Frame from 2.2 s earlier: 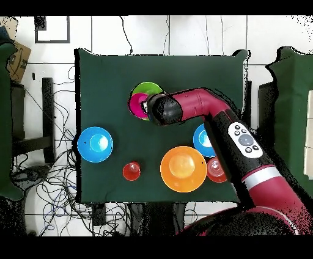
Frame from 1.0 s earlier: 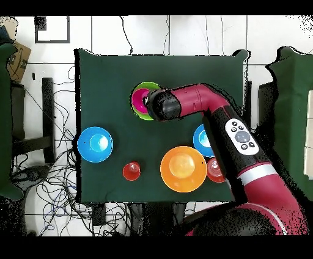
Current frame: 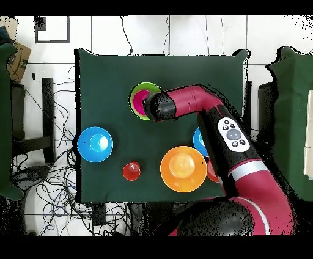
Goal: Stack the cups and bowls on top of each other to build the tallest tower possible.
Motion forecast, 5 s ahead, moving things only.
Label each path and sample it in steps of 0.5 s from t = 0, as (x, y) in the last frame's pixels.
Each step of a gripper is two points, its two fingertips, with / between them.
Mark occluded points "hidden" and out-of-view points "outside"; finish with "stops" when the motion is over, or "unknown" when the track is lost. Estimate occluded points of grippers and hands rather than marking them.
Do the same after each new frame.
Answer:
pink cup: (146, 103) (147, 103) (150, 104) (153, 105) (153, 105) (152, 105) (151, 105) hidden hidden hidden hidden
green bowl: (147, 101) (148, 101) (152, 102) (156, 103) (155, 103) (154, 102) (151, 103) stops
gripper: (154, 98)/(154, 98) (155, 99)/(155, 99) (155, 103)/(163, 99) (155, 103)/(163, 99) (155, 103)/(164, 99) (157, 101)/(165, 96) (155, 99)/(164, 94) (155, 96)/(165, 92) (155, 96)/(164, 91) (155, 97)/(165, 93) (163, 105)/(173, 101)

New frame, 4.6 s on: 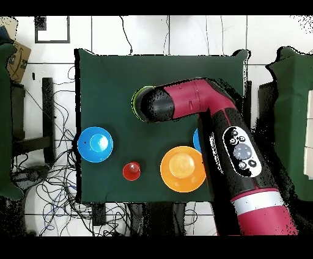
gripper: (155, 97)/(165, 93) (163, 105)/(173, 101) (176, 117)/(186, 113) (179, 124)/(189, 120) (173, 129)/(182, 125) (174, 134)/(183, 129) (178, 138)/(185, 132) (174, 139)/(181, 133) (169, 144)/(176, 138) (163, 146)/(170, 140) (162, 147)/(169, 141)

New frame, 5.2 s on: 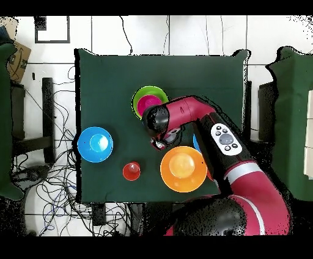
orange bowl: (183, 169) (183, 169) (183, 169) (183, 169) (183, 169) (183, 169) (183, 169) (173, 173) (173, 174) (171, 173) (168, 163)
gripper: (164, 149)/(170, 142) (170, 149)/(176, 141) (180, 146)/(186, 138) (183, 147)/(189, 139) (180, 150)/(185, 142) (176, 154)/(181, 146) (173, 157)/(177, 149) (171, 156)/(174, 152) (173, 154)/(173, 154) (174, 154)/(174, 154) (185, 151)/(185, 151)

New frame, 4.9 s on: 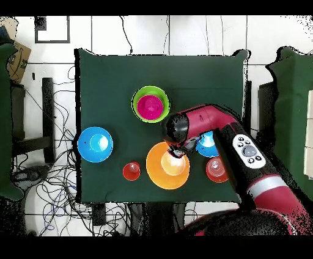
orange bowl: (168, 165) (168, 153) (165, 149) (169, 148) (178, 141) (176, 129) (164, 121) (152, 117) (151, 117) (151, 118) (146, 112)
gripper: (180, 153)/(180, 153) (187, 145)/(187, 145) (185, 140)/(185, 140) (184, 138)/(184, 138) (196, 131)/(196, 131) (202, 119)/(202, 119) (190, 106)/(190, 106) (173, 99)/(173, 99) (168, 98)/(168, 98) (170, 100)/(170, 100) (166, 96)/(166, 96)

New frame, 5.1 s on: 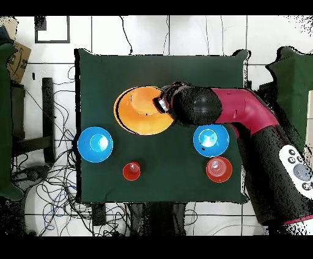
orange bowl: (145, 110) (146, 104) (149, 101) (145, 99) (142, 104) (146, 104) (148, 105) (147, 106) (147, 107) (146, 108) (144, 113)
gripper: (164, 93)/(164, 93) (165, 87)/(165, 87) (168, 84)/(168, 84) (164, 83)/(164, 83) (160, 89)/(160, 89) (166, 89)/(166, 89) (168, 91)/(168, 91) (166, 94)/(166, 94) (166, 94)/(166, 94) (166, 96)/(166, 96) (163, 101)/(163, 101)

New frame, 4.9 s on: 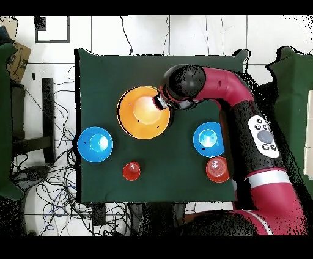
orange bowl: (144, 112) (143, 113) (144, 113) (152, 109) (154, 108) (154, 108) (153, 107) (154, 108) (154, 110) stops
gripper: (163, 102)/(163, 102) (161, 100)/(161, 100) (162, 99)/(162, 99) (172, 98)/(172, 98) (177, 95)/(177, 95) (175, 95)/(175, 95) (174, 95)/(174, 95) (174, 96)/(174, 96) (173, 98)/(173, 98) stops

